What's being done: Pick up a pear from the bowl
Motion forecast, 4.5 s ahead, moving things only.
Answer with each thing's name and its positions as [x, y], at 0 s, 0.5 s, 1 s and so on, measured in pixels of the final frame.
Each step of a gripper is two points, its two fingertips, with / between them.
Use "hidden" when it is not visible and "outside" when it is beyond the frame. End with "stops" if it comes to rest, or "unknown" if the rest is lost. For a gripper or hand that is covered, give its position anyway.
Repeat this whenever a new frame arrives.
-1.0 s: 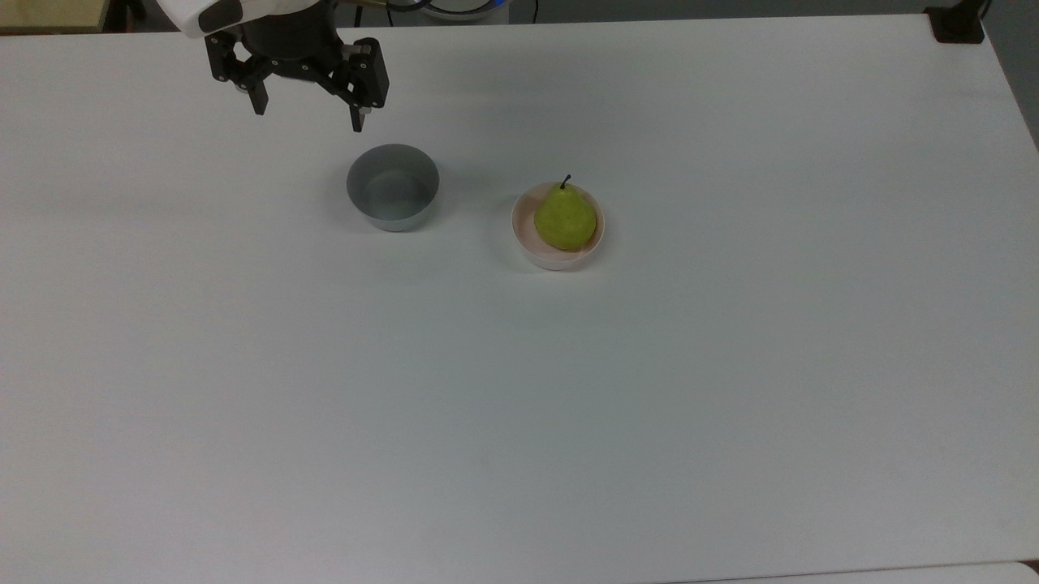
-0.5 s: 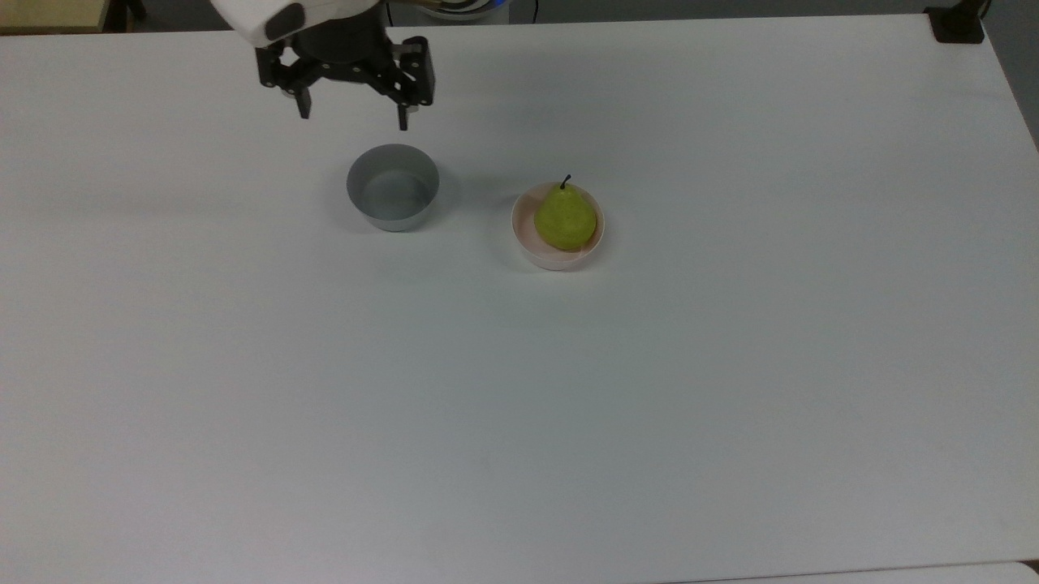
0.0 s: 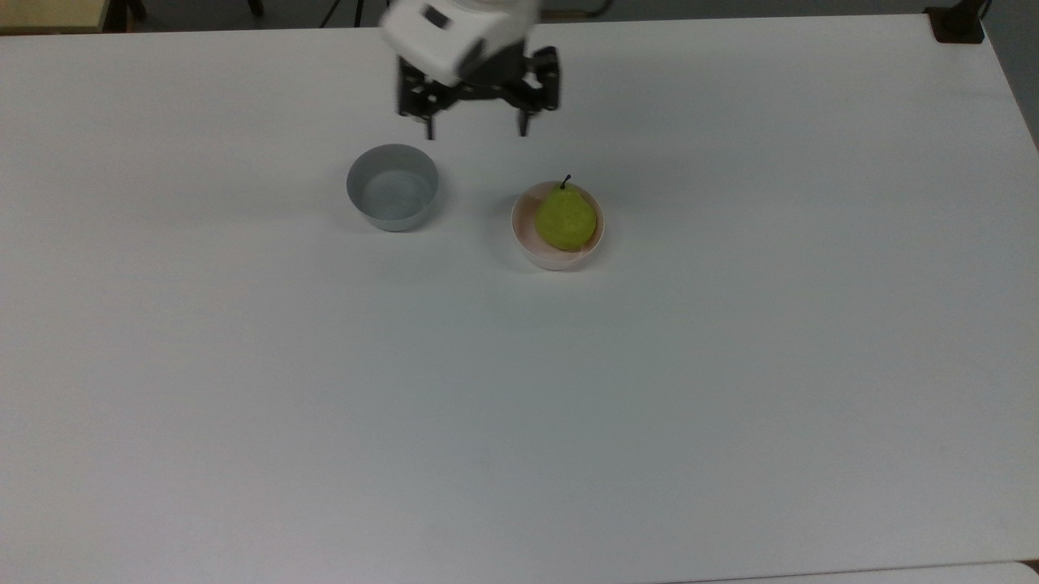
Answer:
green pear: [565, 217] [565, 217] [565, 217] [565, 217] [553, 211] [478, 195] [370, 211] [369, 260] [371, 274] [375, 282]
gripper: [434, 134]/[518, 131] [508, 181]/[578, 171] [528, 226]/[591, 213] [540, 236]/[587, 225] [543, 232]/[591, 222] [451, 199]/[510, 197] [330, 213]/[390, 221] [342, 267]/[397, 273] [343, 276]/[399, 283] [333, 274]/[407, 282]

